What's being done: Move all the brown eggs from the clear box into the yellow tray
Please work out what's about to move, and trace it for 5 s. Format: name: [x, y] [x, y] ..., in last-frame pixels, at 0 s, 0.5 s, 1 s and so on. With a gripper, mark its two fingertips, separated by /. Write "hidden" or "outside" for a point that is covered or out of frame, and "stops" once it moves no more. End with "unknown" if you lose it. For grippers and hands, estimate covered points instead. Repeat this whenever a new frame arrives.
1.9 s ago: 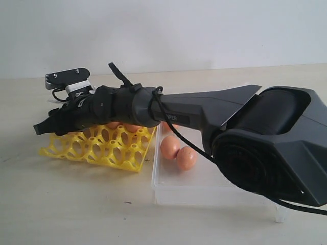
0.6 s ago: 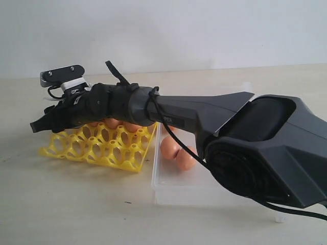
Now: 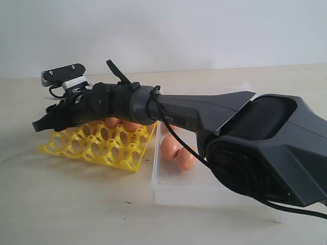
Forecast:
brown egg: hidden [70, 128] [71, 132] [69, 133] [68, 134] [70, 139] [71, 142] stops
yellow egg tray: [101, 139] [100, 138] [102, 138] [105, 140] stops
robot's right gripper: [49, 119]/[70, 111] [49, 120]/[72, 111] [57, 134]/[77, 124] [60, 139]/[80, 129] [37, 102]/[61, 93] [54, 138]/[75, 127] [57, 142]/[77, 131] [55, 146]/[85, 129] [53, 46]/[54, 46] [151, 93]/[174, 84] [174, 108]/[196, 108]

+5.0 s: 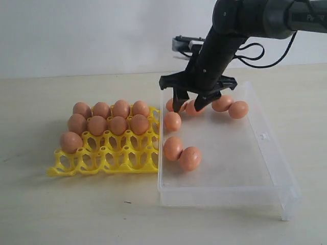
brown egg: [190, 159] [194, 159] [195, 159] [193, 139] [194, 115] hidden hidden hidden hidden hidden hidden
brown egg: [173, 149] [173, 149] [173, 147] [174, 145] [176, 145] [174, 141] hidden hidden hidden hidden [173, 142]
robot's right gripper: [174, 108]/[196, 108] [186, 149]/[209, 148] [179, 160]/[202, 162] [180, 162]/[199, 160] [157, 85]/[178, 81] [109, 95]/[131, 89] [76, 107]/[97, 99] [61, 115]/[81, 104] [62, 115]/[82, 104] [66, 113]/[87, 104] [69, 122]/[88, 113]

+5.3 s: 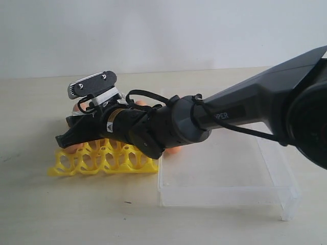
brown egg: hidden hidden [172, 121] [172, 121] [172, 121] [174, 122] [178, 122] [178, 122] [176, 105] [137, 81] hidden
brown egg: hidden hidden [195, 108] [195, 108] [195, 108] [195, 108] hidden hidden [195, 114] [193, 124] hidden
robot's right gripper: [69, 122]/[88, 112] [65, 119]/[90, 107] [128, 75]/[128, 75] [182, 101]/[199, 100] [170, 112]/[192, 114] [165, 112]/[186, 114] [165, 120]/[186, 122] [166, 118]/[182, 119] [161, 99]/[178, 97] [117, 73]/[136, 68] [92, 88]/[114, 82]

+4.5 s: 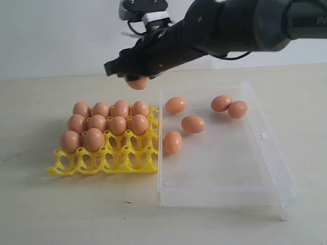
brown egg: [137, 81] hidden hidden hidden hidden hidden hidden [115, 140] stops
robot's right gripper: [117, 73]/[136, 68] [92, 88]/[114, 82] [94, 114]/[115, 108] [95, 115]/[116, 108] [98, 115]/[119, 109] [102, 115]/[122, 108] [96, 108]/[119, 101] [94, 109]/[118, 102] [146, 91]/[146, 91] [201, 107]/[213, 103] [182, 114]/[197, 103]

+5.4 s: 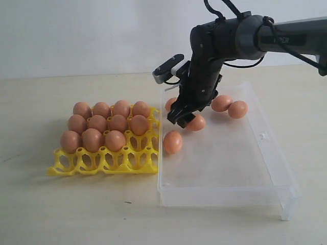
brown egg: [194, 122] [193, 123] [192, 118] hidden hidden hidden hidden hidden hidden [137, 140] [137, 140]
robot's right gripper: [181, 125]/[198, 109] [178, 128]/[194, 113] [180, 130]/[193, 118] [158, 80]/[178, 74] [120, 97]/[141, 92] [121, 109]/[142, 104] [121, 111]/[142, 105] [120, 120]/[141, 114] [120, 122]/[141, 115] [116, 114]/[142, 105] [155, 92]/[155, 91]

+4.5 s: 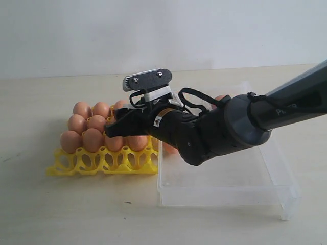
brown egg: [71, 142] [71, 142] [71, 142] [71, 142] [68, 142] [65, 142] stops
brown egg: [92, 140] [92, 140] [92, 140] [92, 140] [90, 140] [87, 140] stops
brown egg: [115, 140] [115, 140] [115, 140] [115, 140] [112, 141] [109, 141] stops
brown egg: [173, 142] [173, 142] [173, 142] [173, 142] [171, 143] [169, 145] [170, 145] [157, 123] [119, 99] [78, 120] [56, 131]
yellow egg tray: [107, 141] [107, 141] [107, 141] [107, 141] [104, 142] [100, 142] stops
clear plastic box: [224, 148] [224, 148] [224, 148] [224, 148] [220, 148] [217, 149] stops
robot's right gripper: [116, 114]/[142, 105] [155, 92]/[155, 91] [175, 111]/[191, 112] [165, 125]/[187, 128] [162, 133]/[184, 137] [157, 137]/[178, 143] [157, 140]/[177, 145] [155, 118]/[174, 120] [77, 81]/[101, 82] [41, 153]/[60, 134] [39, 126]/[63, 118]

